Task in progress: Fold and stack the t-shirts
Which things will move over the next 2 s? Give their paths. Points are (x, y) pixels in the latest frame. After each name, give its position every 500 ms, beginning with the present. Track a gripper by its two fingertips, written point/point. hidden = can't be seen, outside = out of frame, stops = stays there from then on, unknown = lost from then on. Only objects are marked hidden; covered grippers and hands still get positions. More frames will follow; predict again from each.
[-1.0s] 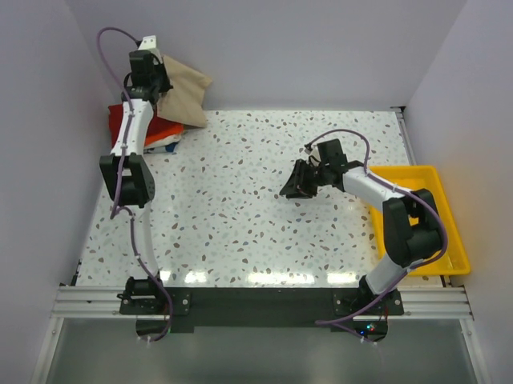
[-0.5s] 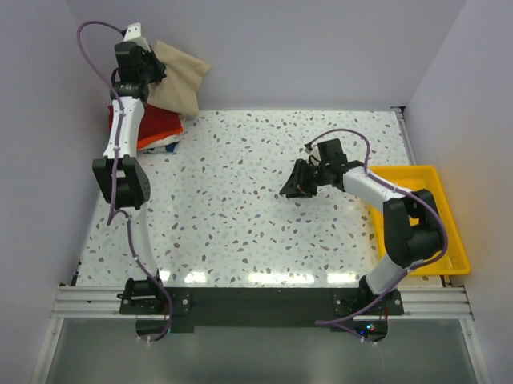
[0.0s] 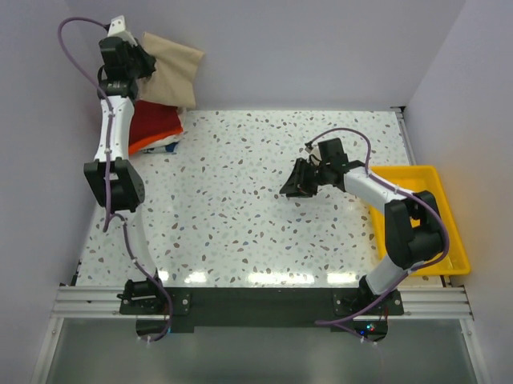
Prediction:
folded beige t-shirt: (170, 70) (149, 101) (144, 105) stops
robot's left gripper: (152, 59)/(152, 59) (113, 108)/(123, 99) (119, 102)/(131, 92) (155, 124)/(169, 114) (224, 172)/(242, 170)
robot's right gripper: (281, 192)/(286, 195) (280, 192)/(286, 195) (281, 192)/(286, 194) (287, 188)/(294, 190) (297, 186)/(306, 188)

